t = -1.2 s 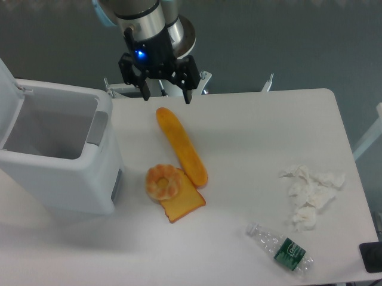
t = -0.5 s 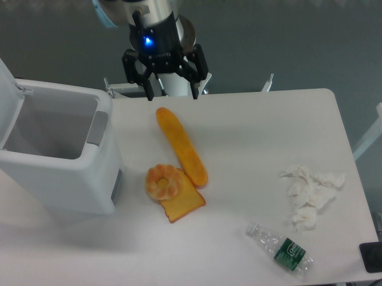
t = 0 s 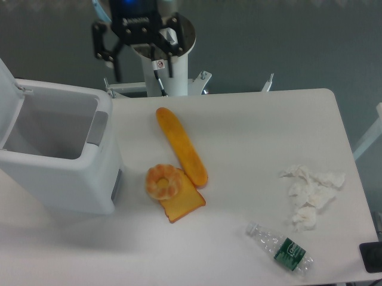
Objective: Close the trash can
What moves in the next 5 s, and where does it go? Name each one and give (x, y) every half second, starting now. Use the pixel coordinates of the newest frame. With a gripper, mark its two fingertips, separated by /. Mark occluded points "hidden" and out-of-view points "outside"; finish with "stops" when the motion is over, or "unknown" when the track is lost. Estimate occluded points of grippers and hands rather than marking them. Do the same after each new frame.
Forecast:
white trash can lid: (5, 98) (5, 98) (5, 98) (5, 98) (5, 98) (5, 98) (5, 97) (5, 94) (7, 96) (13, 105) (19, 112)
gripper: (172, 76)/(125, 81) (86, 54)/(31, 37) (4, 21)/outside outside outside outside outside outside outside (8, 78)/outside (32, 91)/outside

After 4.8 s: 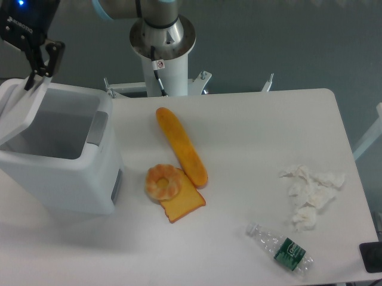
white trash can lid: (16, 111) (26, 113) (35, 115) (41, 118) (44, 120) (45, 122) (45, 122) (45, 122) (45, 122) (45, 122) (32, 112)
gripper: (28, 87)/outside (44, 96)/outside (64, 106)/(18, 86) (67, 116)/(23, 95) (77, 122)/(34, 102) (81, 124)/(39, 105) (81, 125)/(39, 106) (81, 124)/(39, 105) (120, 111)/(74, 98) (240, 91)/(198, 96) (310, 46)/(269, 54)

